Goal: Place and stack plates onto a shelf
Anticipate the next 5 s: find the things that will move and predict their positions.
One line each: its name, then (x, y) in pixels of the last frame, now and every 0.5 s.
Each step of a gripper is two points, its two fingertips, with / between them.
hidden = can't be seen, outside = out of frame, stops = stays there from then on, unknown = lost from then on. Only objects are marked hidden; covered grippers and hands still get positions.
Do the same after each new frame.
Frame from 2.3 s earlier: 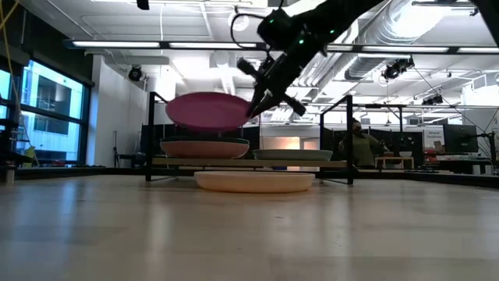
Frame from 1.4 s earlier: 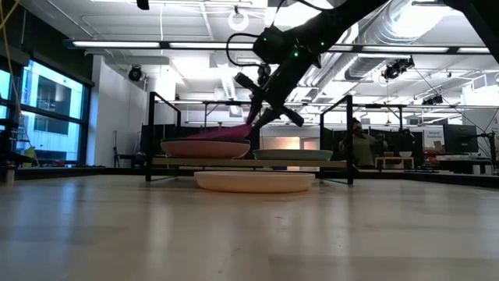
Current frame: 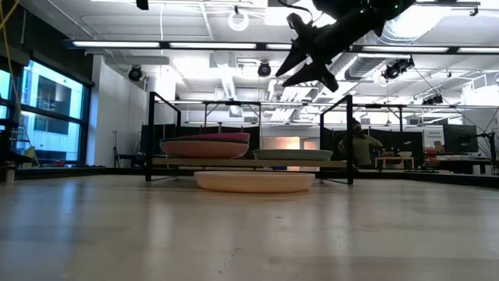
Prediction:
robot's right gripper: (277, 78)/(282, 86) (252, 118)/(252, 118) (255, 136)/(255, 136) (252, 142)/(252, 142) (251, 137)/(251, 137) (245, 134)/(245, 134) (245, 135)/(245, 135) (245, 136)/(245, 136) (270, 95)/(270, 95) (305, 9)/(305, 9) (308, 5)/(308, 5)

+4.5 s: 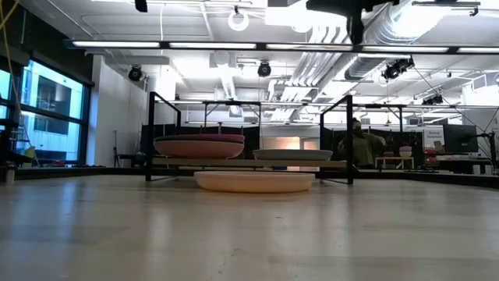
cream plate: (254, 182) (254, 182) (254, 182) (254, 182) (254, 182) (260, 181) (285, 175) (308, 110) (292, 97) (277, 84) (283, 116)
robot's right gripper: (305, 9)/(305, 9) (308, 5)/(308, 5) outside (295, 61)/(302, 75) (311, 155)/(329, 160) (314, 188)/(328, 189) (329, 165)/(329, 165) (334, 103)/(334, 103) (342, 106)/(342, 106) (314, 94)/(314, 94) (320, 135)/(320, 135)

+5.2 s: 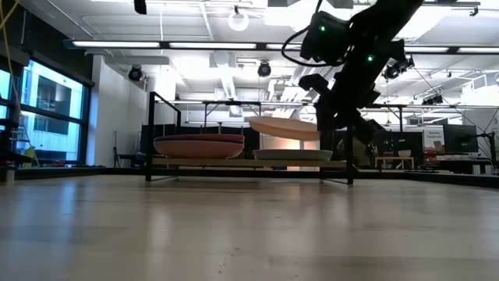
cream plate: (286, 129) (288, 136) (289, 149) (289, 149) (289, 149) (287, 150) (285, 151) stops
robot's left gripper: outside outside outside outside outside outside outside outside outside outside (154, 20)/(154, 20)
robot's right gripper: (321, 137)/(321, 137) (321, 142)/(322, 142) (315, 135)/(324, 143) (304, 118)/(314, 124) (315, 136)/(315, 136) (314, 142)/(314, 142) (306, 135)/(306, 135) (303, 41)/(303, 41) (308, 4)/(308, 4) outside outside

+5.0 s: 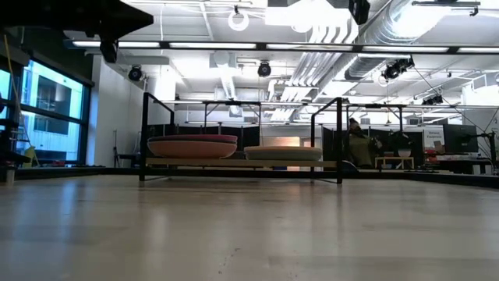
robot's left gripper: (154, 20)/(154, 20) (137, 31)/(137, 31) (132, 40)/(132, 40) (133, 67)/(133, 67) stops
robot's right gripper: outside outside outside outside outside (387, 5)/(387, 5) (413, 16)/(413, 16) (408, 46)/(408, 46) (399, 66)/(399, 66) stops

